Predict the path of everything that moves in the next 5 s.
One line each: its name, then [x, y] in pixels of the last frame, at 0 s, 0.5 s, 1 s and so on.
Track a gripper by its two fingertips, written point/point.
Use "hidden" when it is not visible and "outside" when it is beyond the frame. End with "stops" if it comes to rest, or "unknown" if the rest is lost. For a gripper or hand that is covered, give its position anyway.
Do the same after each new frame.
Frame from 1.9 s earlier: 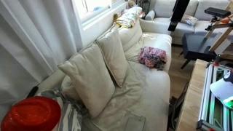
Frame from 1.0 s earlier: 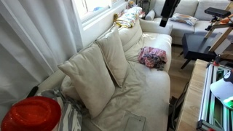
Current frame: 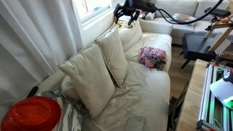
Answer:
cream throw pillow: [114, 54] [114, 54] [114, 54] [114, 54] [114, 54] [114, 54] [115, 53] [116, 53] [117, 52] [126, 48] [132, 54]
gripper: [128, 25]/[117, 23] [123, 31]/[112, 29] [123, 31]/[112, 28] [123, 30]/[112, 27] [117, 35]/[108, 31] [115, 37]/[106, 34] [112, 37]/[108, 36] [112, 36]/[111, 36] [117, 30]/[116, 30] [125, 23]/[124, 23] [129, 31]/[129, 32]

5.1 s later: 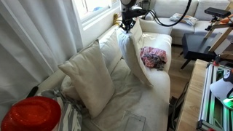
cream throw pillow: [133, 56] [131, 56] [129, 56] [125, 63] [121, 71] stops
gripper: [129, 33]/[128, 34] [128, 34]/[127, 35] [128, 32]/[128, 32] [129, 29]/[129, 29] [126, 32]/[124, 36] [123, 33]/[120, 40] [117, 47]/[113, 54] [113, 59]/[108, 65] [112, 62]/[105, 68] [110, 64]/[107, 67] [111, 65]/[110, 66]

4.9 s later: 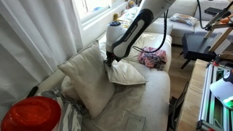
cream throw pillow: [122, 70] [125, 65] [133, 54] [123, 68] [121, 71] [121, 71] [121, 71] [121, 71] [122, 72] [123, 72] [123, 70]
gripper: [110, 65]/[110, 66] [118, 53]/[118, 53] [134, 35]/[133, 36] [141, 21]/[141, 22] [131, 32]/[129, 38] [119, 49]/[112, 55] [111, 60]/[102, 64] [112, 66]/[103, 71] [115, 69]/[109, 74] [114, 70]/[112, 72] [115, 65]/[114, 66]

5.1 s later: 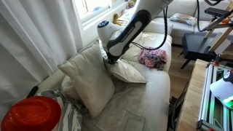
cream throw pillow: [123, 69] [126, 59] [124, 64] [122, 70] [121, 71] [121, 71] [121, 71] [122, 72] [123, 72] [124, 71] [127, 65]
gripper: [115, 63]/[114, 64] [125, 44]/[124, 46] [134, 28]/[134, 30] [134, 34]/[133, 38] [123, 51]/[116, 58] [116, 63]/[107, 69] [113, 68]/[104, 72] [116, 70]/[108, 76] [116, 71]/[110, 75] [115, 70]/[113, 73] [123, 56]/[122, 58]

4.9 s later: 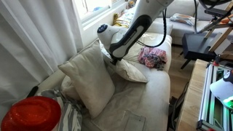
cream throw pillow: [126, 68] [131, 56] [136, 52] [139, 56] [138, 63] [137, 69] [137, 75] [137, 82] [137, 90] stops
gripper: [120, 61]/[118, 63] [134, 42]/[133, 44] [143, 32]/[142, 35] [145, 43]/[145, 46] [141, 54]/[142, 57] [139, 58]/[139, 66] [141, 67]/[141, 75] [141, 69]/[141, 75] [137, 62]/[136, 68] [137, 62]/[136, 68] [141, 56]/[138, 61]

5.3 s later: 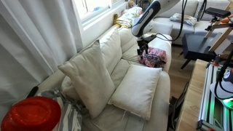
gripper: [147, 54]/[142, 58] [151, 53]/[146, 57] [151, 53]/[145, 56] [156, 54]/[149, 56] [158, 56]/[150, 56] [155, 55]/[147, 54] [156, 55]/[148, 54] [157, 58]/[150, 57] [157, 58]/[150, 56] [156, 59]/[153, 58] [156, 60]/[155, 59]

